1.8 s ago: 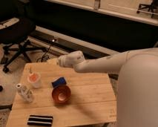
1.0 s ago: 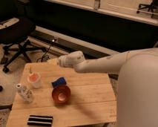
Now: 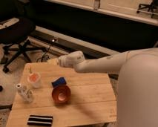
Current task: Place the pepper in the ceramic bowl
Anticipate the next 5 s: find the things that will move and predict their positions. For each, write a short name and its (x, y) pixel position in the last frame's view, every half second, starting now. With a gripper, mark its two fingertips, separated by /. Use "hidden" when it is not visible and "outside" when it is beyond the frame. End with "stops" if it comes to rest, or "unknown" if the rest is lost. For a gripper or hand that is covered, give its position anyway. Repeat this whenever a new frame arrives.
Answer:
robot's right gripper: (62, 60)/(47, 63) (62, 60)/(47, 63) (61, 60)/(46, 63) (46, 57)/(30, 66) (40, 58)/(26, 70) (36, 66)/(27, 75) (36, 69)/(27, 78) (36, 68)/(28, 77) (34, 70)/(27, 80) (34, 71)/(28, 80) (35, 71)/(29, 80)

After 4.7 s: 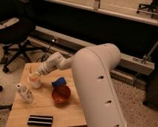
orange pepper: (33, 78) (33, 78) (33, 78) (33, 78) (33, 78) (33, 78) (33, 78) (32, 77) (37, 72) (42, 68) (47, 68)
robot's right gripper: (34, 71)/(29, 80) (34, 71)/(29, 80) (33, 71)/(27, 80) (32, 71)/(26, 80) (33, 72)/(27, 80) (32, 73)/(29, 79) (32, 73)/(29, 79) (31, 72)/(27, 77) (33, 69)/(29, 74) (38, 57)/(34, 62) (51, 60)/(47, 64)

